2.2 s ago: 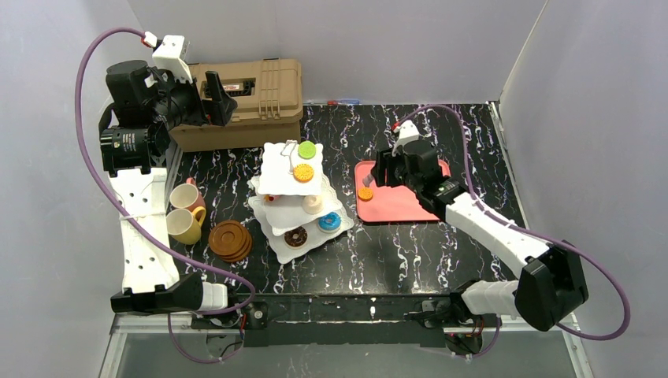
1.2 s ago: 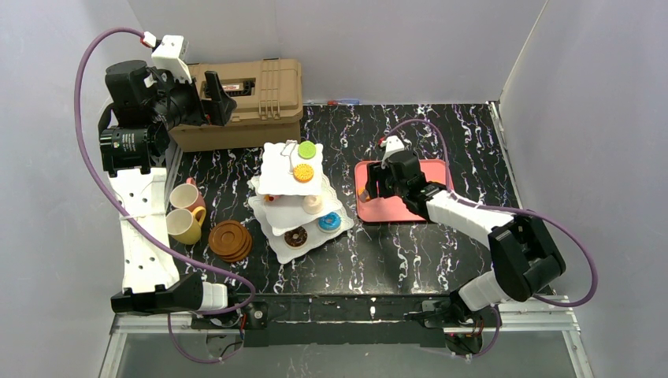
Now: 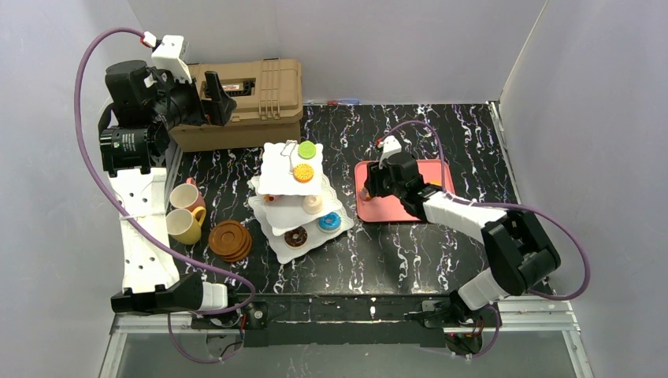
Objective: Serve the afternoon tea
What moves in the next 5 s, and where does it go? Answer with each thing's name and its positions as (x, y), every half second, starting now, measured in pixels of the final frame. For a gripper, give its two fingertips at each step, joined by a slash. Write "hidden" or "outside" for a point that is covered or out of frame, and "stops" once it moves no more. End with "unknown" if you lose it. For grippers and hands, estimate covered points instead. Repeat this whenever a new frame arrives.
white three-tier cake stand: (297, 203) (297, 203) (297, 203) (297, 203) (297, 203) (297, 203) (297, 203) (300, 201) (304, 200) (296, 184) (258, 176)
pink-tipped tongs: (382, 188) (373, 167) (335, 177) (305, 178) (289, 174) (289, 174) (293, 175) (321, 173) (368, 171) (381, 171) (348, 177)
round orange biscuit: (366, 193) (353, 161) (313, 175) (281, 176) (264, 171) (264, 169) (271, 176) (286, 180) (309, 176) (357, 173) (342, 207)
round orange biscuit: (303, 172) (303, 172) (303, 172) hidden hidden hidden hidden hidden (333, 170) hidden hidden
round green biscuit: (307, 149) (307, 149) (307, 149) hidden hidden hidden hidden (315, 148) (327, 148) hidden hidden
round cream cake: (312, 203) (312, 203) (312, 203) (312, 203) (312, 203) (312, 203) (312, 203) (316, 201) (324, 200) (373, 184) (417, 169)
yellow cake slice: (270, 195) (270, 195) (270, 195) (270, 195) (270, 195) (270, 195) (270, 195) (275, 193) (282, 189) (322, 174) (335, 184)
blue doughnut: (329, 221) (329, 221) (329, 221) (329, 221) (329, 221) (329, 221) (329, 221) (330, 221) (331, 220) (313, 219) (276, 217)
chocolate doughnut: (295, 236) (295, 236) (295, 236) (295, 236) (295, 236) (295, 236) (295, 236) (296, 236) (298, 235) (293, 219) (263, 209)
long yellow pastry: hidden hidden hidden hidden hidden hidden hidden hidden hidden (308, 204) (287, 199)
brown wooden saucer: (228, 238) (228, 238) (228, 238) (228, 238) (228, 238) (228, 238) (228, 238) (228, 238) (228, 238) (223, 243) (216, 251)
robot's right gripper: (366, 182)/(378, 179) (358, 158)/(371, 152) (328, 173)/(340, 163) (280, 180)/(291, 168) (271, 168)/(283, 157) (270, 168)/(283, 157) (276, 171)/(290, 158) (292, 172)/(305, 161) (354, 167)/(367, 162) (352, 167)/(363, 162) (331, 173)/(341, 167)

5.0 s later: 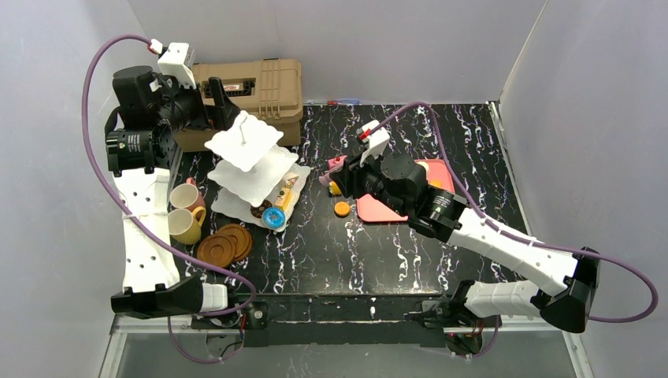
pink-tipped tongs: (345, 178) (367, 174) (379, 173) (379, 173) (378, 172) (366, 165) (330, 154) (302, 156) (295, 158) (304, 156) (341, 153)
chocolate roll cake: hidden (364, 173) (364, 173) (364, 173) (363, 172) (348, 165) (311, 155) (283, 157) (274, 163) (271, 169) (271, 169)
robot's left gripper: (203, 105)/(238, 108) (207, 109)/(241, 112) (229, 114)/(254, 116) (234, 114)/(258, 116) (233, 113)/(258, 117) (233, 116)/(259, 121) (232, 116)/(258, 121) (226, 115)/(254, 121) stops
robot's right gripper: (331, 173)/(341, 167) (338, 168)/(349, 162) (371, 170)/(386, 167) (365, 171)/(383, 168) (362, 165)/(379, 162) (360, 162)/(373, 160) (308, 139)/(319, 134) (290, 149)/(300, 144) (279, 154)/(294, 145) (287, 148)/(301, 140) (334, 146)/(348, 142)

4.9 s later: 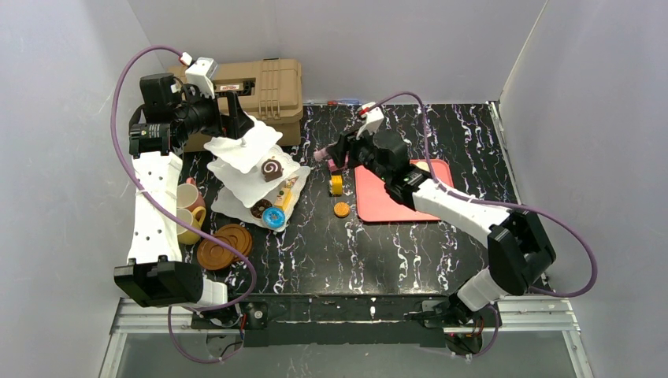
pink-tipped tongs: (339, 152) (352, 158) (355, 158) (353, 153) (350, 147) (334, 146) (314, 145) (304, 144) (315, 144) (334, 157) (347, 181)
pink cake slice: (338, 163) (337, 164) (336, 162) (333, 157) (330, 153) (314, 152) (293, 152) (280, 153) stops
robot's right gripper: (327, 147)/(342, 142) (344, 156)/(361, 151) (339, 154)/(356, 149) (336, 153)/(346, 149) (338, 148)/(341, 146) (307, 124)/(310, 123) (286, 138)/(289, 137) (282, 137)/(294, 132) (291, 135)/(303, 130) (325, 158)/(338, 153) (339, 174)/(354, 169)

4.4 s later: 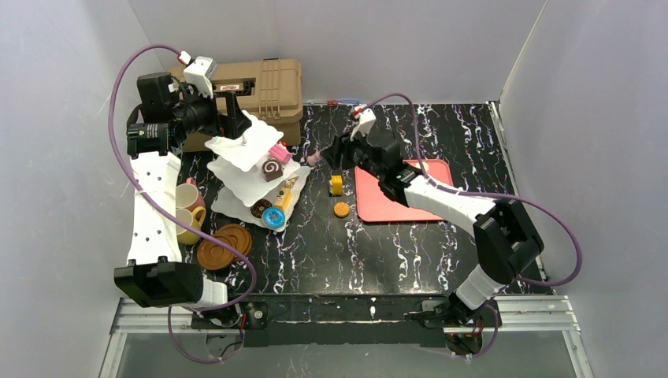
pink-tipped tongs: (332, 154) (345, 178) (358, 202) (356, 197) (351, 187) (346, 177) (343, 171) (343, 175) (330, 155) (329, 140) (331, 135)
robot's left gripper: (222, 115)/(250, 122) (223, 115)/(250, 122) (223, 116)/(251, 123) (225, 119)/(252, 128) (234, 119)/(259, 141) (300, 161)/(300, 202) (326, 165)/(315, 192) (326, 166)/(324, 172) (312, 154)/(313, 161) (308, 150)/(313, 156) (313, 151)/(318, 157)
robot's right gripper: (321, 152)/(334, 146) (338, 173)/(353, 167) (344, 184)/(358, 179) (359, 195)/(371, 192) (365, 198)/(365, 198) (355, 166)/(355, 166) (345, 178)/(345, 178) (341, 180)/(342, 180) (352, 139)/(376, 138) (341, 140)/(361, 141) (313, 147)/(335, 146)

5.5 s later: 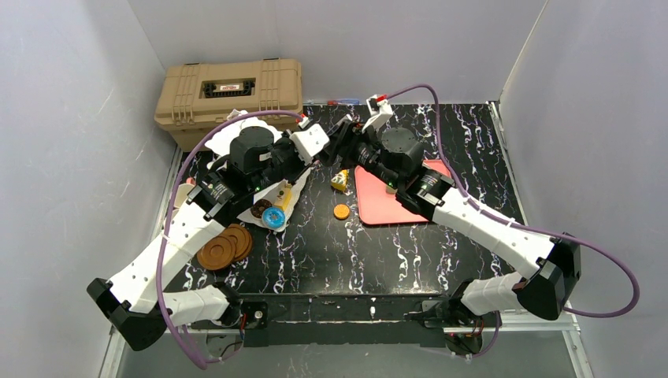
pink-tipped tongs: (332, 138) (336, 153) (352, 168) (349, 205) (348, 217) (348, 217) (348, 217) (348, 217) (346, 218) (338, 210) (331, 189)
robot's left gripper: (312, 150)/(316, 156) (304, 141)/(326, 172) (261, 123)/(293, 147) (230, 114)/(266, 129) (248, 131)/(277, 153) (280, 156)/(294, 191) (319, 191)/(312, 219) (316, 187)/(310, 216) (312, 187)/(307, 216) (314, 189)/(307, 219) (328, 188)/(318, 209)
robot's right gripper: (308, 144)/(325, 142) (316, 147)/(328, 146) (338, 157)/(354, 154) (336, 162)/(354, 158) (341, 191)/(367, 184) (369, 193)/(369, 193) (363, 210)/(373, 209) (349, 222)/(361, 220) (353, 227)/(362, 226) (355, 223)/(355, 223) (346, 199)/(346, 199)

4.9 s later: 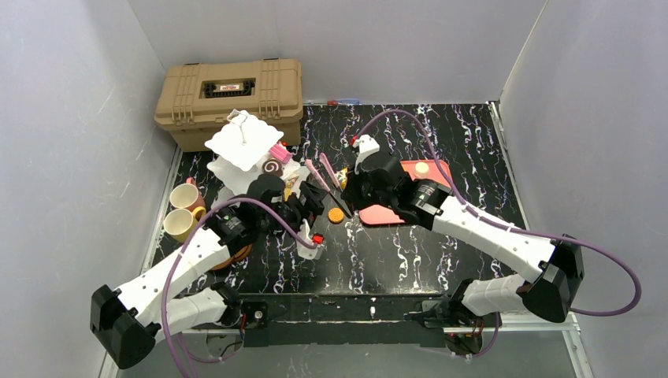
pink-tipped tongs: (330, 186) (335, 196) (335, 196) (339, 199) (341, 201) (343, 201) (344, 200) (347, 182) (351, 163) (352, 151) (349, 155)
robot's left gripper: (326, 193)/(316, 217) (324, 178)/(319, 191) (324, 183)/(322, 187) (324, 186)/(322, 189) (325, 187)/(323, 190) (324, 188)/(322, 192) (325, 189)/(323, 192) (321, 181)/(320, 185) (319, 158)/(321, 164) stops
robot's right gripper: (342, 195)/(342, 195) (343, 205)/(343, 205) (329, 203)/(337, 200) (334, 197)/(334, 197) (341, 198)/(341, 198) (347, 195)/(347, 195) (342, 197)/(347, 197) (337, 179)/(363, 179) (362, 141)/(384, 141) (339, 144)/(358, 146) (319, 156)/(338, 158)

